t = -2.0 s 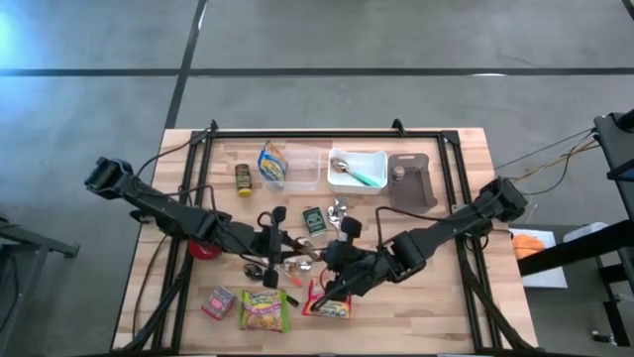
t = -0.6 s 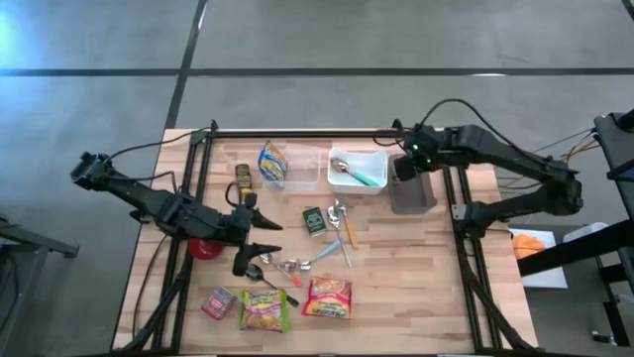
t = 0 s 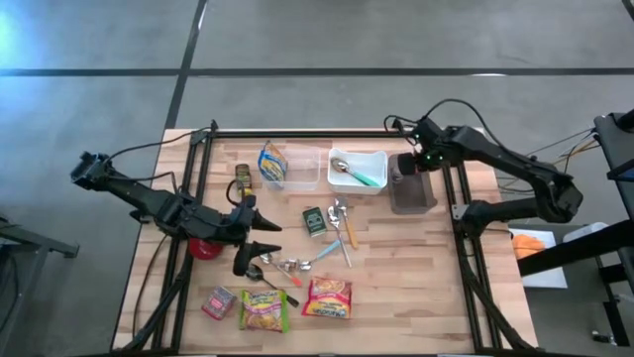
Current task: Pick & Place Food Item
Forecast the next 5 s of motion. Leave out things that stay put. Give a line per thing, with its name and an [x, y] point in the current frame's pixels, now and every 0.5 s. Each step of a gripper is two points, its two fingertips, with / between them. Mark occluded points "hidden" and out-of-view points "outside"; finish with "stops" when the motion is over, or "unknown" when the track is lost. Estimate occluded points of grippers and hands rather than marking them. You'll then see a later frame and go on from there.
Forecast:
robot's left gripper: [282, 230]/[281, 248] [282, 230]/[281, 248] [282, 230]/[281, 249] [282, 230]/[281, 249] [282, 230]/[281, 249] [282, 230]/[281, 248] [282, 230]/[281, 248] [282, 230]/[281, 249] [264, 221]/[263, 239] [257, 209]/[257, 228] [255, 208]/[254, 227]
robot's right gripper: [417, 168]/[418, 168] [418, 172]/[418, 172] [419, 171]/[419, 171] [420, 174]/[421, 174] [422, 172]/[422, 172] [415, 176]/[425, 174] [416, 169]/[429, 168] [406, 185]/[418, 182] [373, 210]/[384, 204] [348, 221]/[359, 213] [347, 225]/[358, 216]

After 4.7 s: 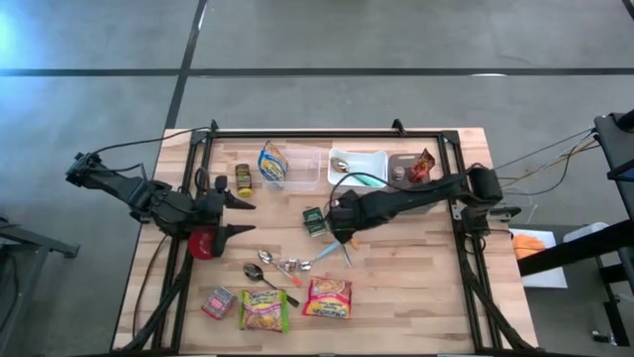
orange-handled spoon: [348, 223] [348, 223] [348, 223] [348, 223] hidden [359, 220] [359, 220] [359, 220] hidden [364, 215] [360, 217]
robot's right gripper: [350, 220]/[361, 212] [348, 225]/[359, 216] [345, 227]/[355, 218] [347, 222]/[348, 221] [350, 219]/[350, 218] [352, 217]/[352, 217] [358, 220]/[359, 220] [356, 223]/[361, 219] [343, 227]/[352, 216] [361, 219]/[369, 207] [363, 220]/[366, 216]

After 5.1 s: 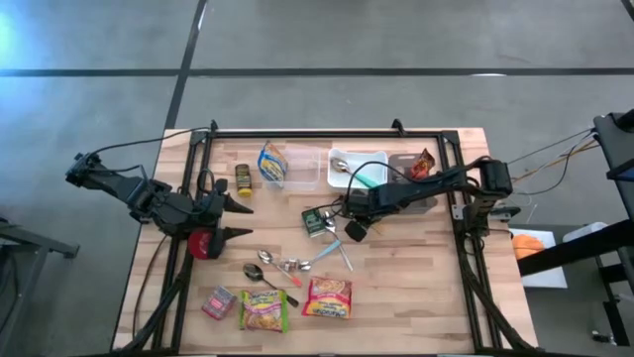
orange-handled spoon: [360, 217] [356, 220] [349, 205] [353, 175] [360, 170] [361, 173] [361, 175] [360, 176] stops
robot's right gripper: [363, 219]/[365, 218] [356, 221]/[357, 220] [352, 210]/[353, 208] [356, 178]/[357, 176] [362, 167]/[363, 165] [360, 177]/[361, 176] [358, 180]/[359, 178] [356, 183]/[357, 182] [353, 183]/[354, 181] [357, 185]/[358, 184] [355, 188]/[360, 182]

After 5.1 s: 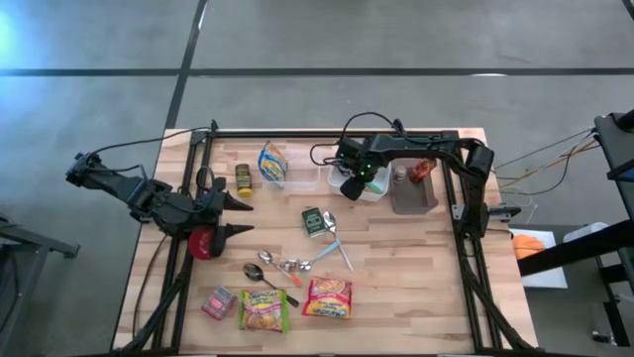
robot's right gripper: [355, 188]/[360, 182] [354, 188]/[361, 180] [352, 182]/[359, 172] [346, 222]/[351, 210] [328, 271]/[332, 257] [343, 272]/[349, 260] [349, 278]/[356, 268] [326, 305]/[327, 289] [323, 316]/[321, 300] stops

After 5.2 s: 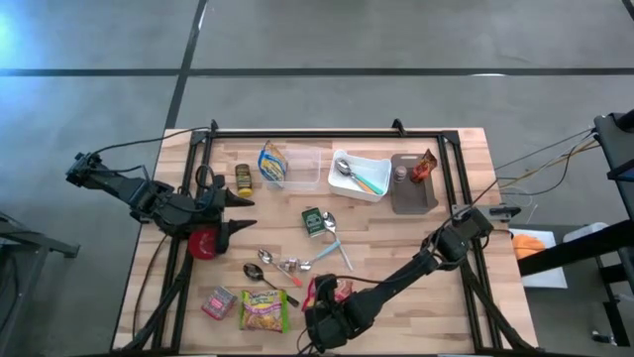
robot's left gripper: [255, 204]/[257, 221] [255, 204]/[257, 221] [255, 204]/[257, 221] [257, 202]/[260, 220] [280, 225]/[279, 242] [285, 234]/[284, 252] [287, 254]/[289, 275] [299, 276]/[303, 295] [298, 283]/[305, 302] [297, 280]/[306, 297] [303, 282]/[311, 299]
robot's right gripper: [318, 313]/[317, 299] [317, 305]/[317, 304] [317, 297]/[317, 297] [315, 293]/[315, 293] [315, 291]/[315, 291] [321, 288]/[321, 288] [352, 278]/[353, 278] [358, 284]/[358, 284] [356, 286]/[356, 286] [353, 289]/[353, 289] [348, 295]/[348, 294]

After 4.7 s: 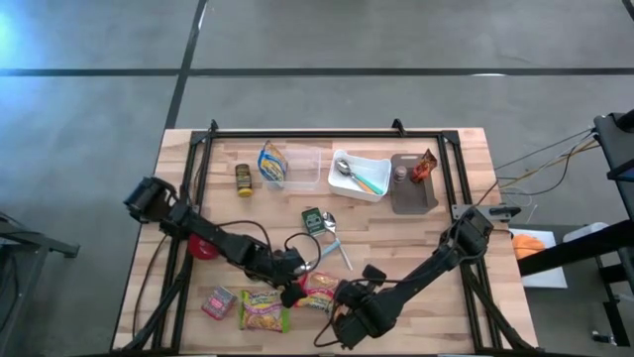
pink ramen packet: [318, 292] [318, 292] [319, 292] [317, 296] [313, 301] [311, 275] [298, 218] [276, 170] [274, 159] stops
robot's left gripper: [296, 280]/[305, 297] [305, 283]/[311, 301] [304, 284]/[311, 302] [306, 289]/[308, 297] [306, 295]/[306, 295] [300, 271]/[300, 271] [284, 215]/[284, 215] [264, 164]/[264, 164] [271, 154]/[271, 154] [271, 145]/[271, 145] [274, 150]/[274, 150]
robot's right gripper: [352, 292]/[352, 292] [344, 297]/[345, 296] [338, 295]/[339, 294] [337, 295]/[338, 295] [338, 296]/[338, 296] [336, 294]/[336, 294] [335, 295]/[336, 294] [340, 293]/[340, 293] [344, 290]/[344, 289] [345, 284]/[345, 284] [344, 283]/[344, 283]

